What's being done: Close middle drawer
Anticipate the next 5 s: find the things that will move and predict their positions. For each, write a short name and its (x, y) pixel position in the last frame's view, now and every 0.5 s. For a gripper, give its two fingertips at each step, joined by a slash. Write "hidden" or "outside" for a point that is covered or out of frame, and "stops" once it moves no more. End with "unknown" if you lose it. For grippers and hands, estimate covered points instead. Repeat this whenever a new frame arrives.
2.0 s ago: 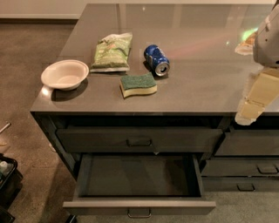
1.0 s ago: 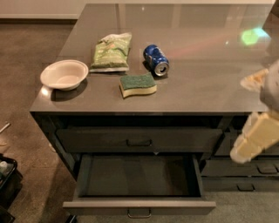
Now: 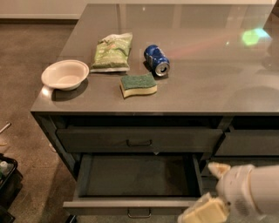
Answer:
robot gripper: (180, 221)/(210, 166) (173, 221)/(199, 197) (176, 221)/(193, 203) (179, 220)/(185, 209) (188, 213)/(191, 207) (197, 211)/(199, 208) (201, 219)/(204, 216) (199, 217)/(202, 214) (195, 213)/(198, 210) (190, 217)/(193, 214) (184, 220)/(187, 217)

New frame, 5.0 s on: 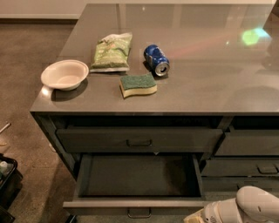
dark gray drawer: (139, 184) (139, 184) (139, 182) (139, 180) (139, 177) (139, 174) (139, 171) (139, 170) stops
robot gripper: (184, 220)/(187, 217) (184, 218)/(188, 215) (183, 212)/(186, 209) (182, 206)/(185, 204) (181, 200)/(184, 197) (180, 193)/(183, 190) (177, 186)/(180, 183) (171, 181)/(175, 178) (172, 184)/(175, 181) (171, 184)/(174, 182) (169, 183)/(173, 180)

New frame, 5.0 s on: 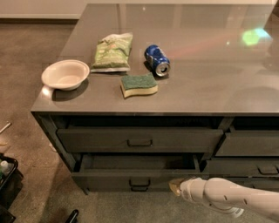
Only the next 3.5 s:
dark gray drawer: (139, 168) (139, 165) (139, 162) stops
robot gripper: (169, 183)/(173, 180) (163, 176)/(167, 174) (159, 170)/(163, 168) (164, 173)/(168, 171) (170, 176)/(173, 174) (173, 178)/(177, 176) (173, 178)/(177, 176) (167, 183)/(181, 173)

